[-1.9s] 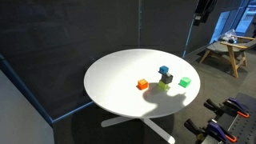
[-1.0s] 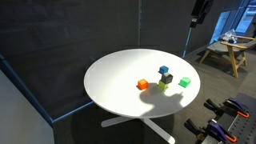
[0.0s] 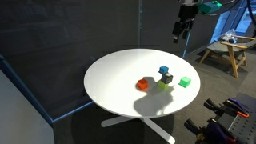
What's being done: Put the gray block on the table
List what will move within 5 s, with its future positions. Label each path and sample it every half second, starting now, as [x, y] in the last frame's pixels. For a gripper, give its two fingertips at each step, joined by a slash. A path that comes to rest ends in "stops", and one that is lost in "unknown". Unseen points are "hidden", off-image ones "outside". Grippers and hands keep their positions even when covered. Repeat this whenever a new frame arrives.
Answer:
gripper: [184, 39]/[176, 44] [178, 46]/[170, 50] [177, 53]/[169, 57] [178, 57]/[169, 61] [176, 61]/[166, 65] [176, 61]/[166, 65] [176, 65]/[166, 70] [176, 69]/[166, 73] [176, 70]/[166, 74] stops

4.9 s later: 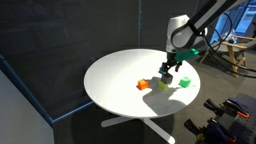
gray block: [167, 78] [167, 78] [167, 78] [167, 78] [167, 79] [164, 80] [162, 81] [160, 85] [159, 89] [158, 91] [158, 92]
gripper: [176, 71]/[166, 75] [174, 71]/[164, 76] [174, 73]/[165, 78] [175, 74]/[165, 79] [172, 77]/[167, 80] [169, 77]/[164, 80] [166, 78]/[161, 82] [163, 82]/[159, 87] [163, 86]/[160, 91] stops

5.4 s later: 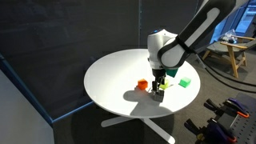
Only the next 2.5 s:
gripper: [163, 84]/[158, 92] [164, 81]/[158, 90] [167, 77]/[160, 85] [168, 72]/[159, 80] [169, 68]/[159, 75] [169, 68]/[159, 75]

